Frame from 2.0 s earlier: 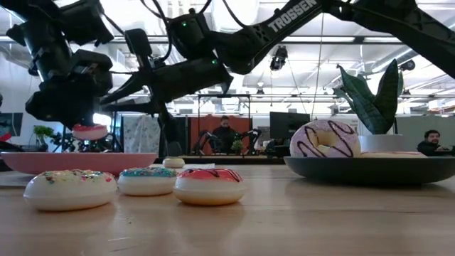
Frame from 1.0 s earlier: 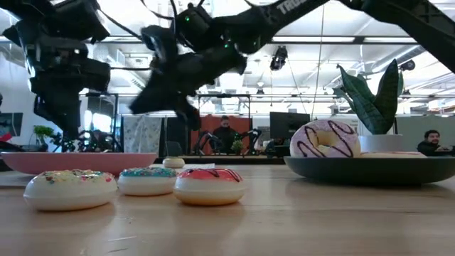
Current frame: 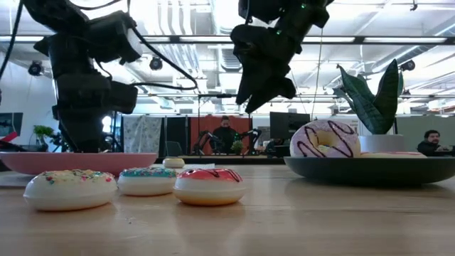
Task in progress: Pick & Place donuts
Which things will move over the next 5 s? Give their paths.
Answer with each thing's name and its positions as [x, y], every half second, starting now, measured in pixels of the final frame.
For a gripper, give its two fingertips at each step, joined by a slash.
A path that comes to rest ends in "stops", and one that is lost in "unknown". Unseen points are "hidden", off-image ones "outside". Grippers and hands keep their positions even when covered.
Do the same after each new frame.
red glazed donut: hidden hidden hidden hidden hidden [113, 118] [150, 60] [175, 43] [175, 55] stops
robot's left gripper: [92, 169]/[93, 165] [110, 156]/[111, 154] [112, 147]/[112, 144] [108, 158]/[106, 154] [111, 174]/[109, 173] [122, 124]/[122, 123] [157, 77]/[157, 77] [180, 52]/[180, 52] [179, 67]/[179, 67] stops
robot's right gripper: [238, 105]/[246, 112] [240, 104]/[248, 112] [241, 106]/[249, 113] [241, 106]/[249, 114] [241, 106]/[249, 114] [231, 96]/[237, 106] [189, 47]/[188, 53] [184, 51]/[184, 56] [181, 48]/[181, 53] [180, 48]/[180, 51] [183, 56]/[182, 55]

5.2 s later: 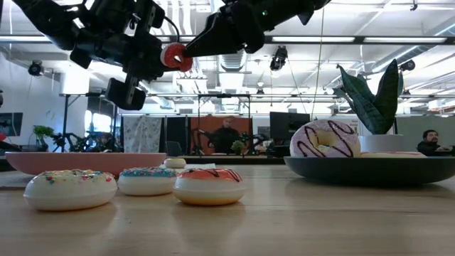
red glazed donut: [176, 58] [181, 64] [186, 73] [159, 107] [137, 142] hidden hidden hidden hidden hidden hidden
pink plate: [85, 165] [85, 165] [85, 165] [85, 165] [85, 165] [92, 165] [101, 165] stops
robot's left gripper: [180, 65]/[180, 65] [181, 67]/[181, 67] [170, 86]/[173, 79] [128, 54]/[131, 49] [125, 56]/[128, 52] [121, 58]/[124, 53] [109, 74]/[111, 70] [141, 102]/[143, 100] [166, 130]/[170, 127] [169, 155]/[172, 153] [171, 160]/[175, 158]
robot's right gripper: [183, 55]/[181, 54] [180, 64]/[180, 64] [190, 76]/[190, 76] [164, 101]/[164, 102] [133, 140]/[135, 143] [143, 146]/[154, 152] [170, 116]/[178, 119] [234, 80]/[242, 82] [265, 79]/[275, 83] [267, 81]/[276, 85] [267, 82]/[277, 86]

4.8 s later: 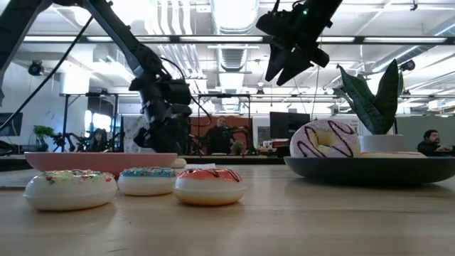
cream donut: [175, 163] [176, 164] [170, 149] [119, 143] hidden hidden hidden hidden hidden hidden hidden
red donut with chocolate drizzle: [209, 187] [209, 187] [209, 187] [209, 187] [209, 187] [209, 187] [209, 187] [209, 187] [200, 174] [188, 157] [177, 140]
pink plate: [101, 165] [101, 165] [90, 166] [90, 166] [93, 166] stops
robot's left gripper: [168, 161]/[171, 158] [170, 164]/[173, 162] [170, 149]/[170, 149] [122, 137]/[122, 137] [135, 153]/[135, 153] [120, 152]/[122, 150] [135, 106]/[136, 102] [124, 87]/[125, 81] [120, 76]/[121, 69] [114, 78]/[114, 71] [97, 74]/[96, 67]
robot's right gripper: [267, 82]/[276, 85] [268, 83]/[277, 86] [270, 86]/[279, 89] [269, 86]/[278, 89] [269, 86]/[279, 89] [269, 86]/[278, 89] [258, 82]/[263, 94] [247, 91]/[249, 106] [205, 153]/[215, 161] [216, 193]/[226, 194] [180, 146]/[181, 146]

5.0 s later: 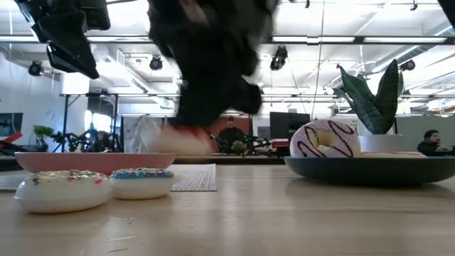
blue sprinkled donut: [141, 183] [141, 183] [141, 183] [141, 183] [141, 183] [144, 182] [131, 141] [119, 104] hidden hidden hidden
robot's left gripper: [97, 74]/[96, 67] [87, 67]/[86, 61] [77, 74]/[76, 69] [74, 84]/[72, 79] [69, 89]/[67, 83] [68, 89]/[66, 84] [59, 95]/[57, 90] [60, 72]/[58, 65] [63, 82]/[61, 76] [71, 109]/[69, 102] [76, 136]/[75, 130]
robot's right gripper: [180, 146]/[181, 146] [127, 131]/[128, 131] [124, 139]/[144, 145] [142, 112]/[156, 120] [141, 161]/[156, 161] [152, 189]/[163, 187] [138, 141]/[138, 141] [126, 106]/[126, 106] [102, 115]/[105, 117] [102, 139]/[108, 143] [105, 131]/[117, 139]

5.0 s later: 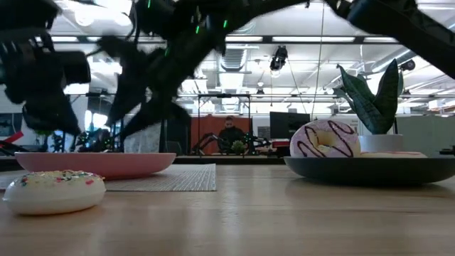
white sprinkled donut: [55, 193] [55, 193] [55, 193] [69, 149] [74, 136] [71, 147] hidden hidden hidden hidden hidden
robot's left gripper: [77, 132]/[76, 126] [72, 105]/[68, 101] [69, 117]/[66, 113] [66, 119]/[63, 115] [72, 76]/[69, 72] [80, 111]/[77, 107] [65, 138]/[61, 135] [71, 80]/[66, 75] [100, 49]/[100, 45] [116, 10]/[115, 5] outside
robot's right gripper: [105, 125]/[118, 134] [83, 129]/[91, 137] [54, 169]/[71, 175] [80, 194]/[81, 195] [75, 125]/[75, 125] [74, 140]/[84, 144] [76, 117]/[90, 124] [166, 68]/[174, 72] [284, 48]/[286, 54] [356, 30]/[355, 37] [372, 15]/[367, 25]

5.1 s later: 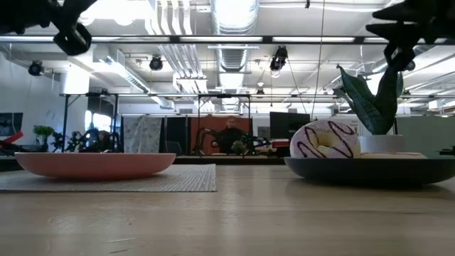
robot's left gripper: outside [112, 70]/[110, 65] [115, 67]/[114, 63] [121, 77]/[122, 74] [121, 79]/[122, 76] [121, 79]/[121, 76] [113, 73]/[110, 70] stops
robot's right gripper: [372, 17]/[367, 27] [368, 71]/[364, 76] [364, 54]/[360, 60] [357, 59]/[354, 64] [356, 63]/[353, 67] [355, 63]/[353, 68] [355, 63]/[353, 68] [355, 63]/[353, 68] [356, 64]/[354, 69] [374, 54]/[368, 57] [371, 58]/[366, 61]

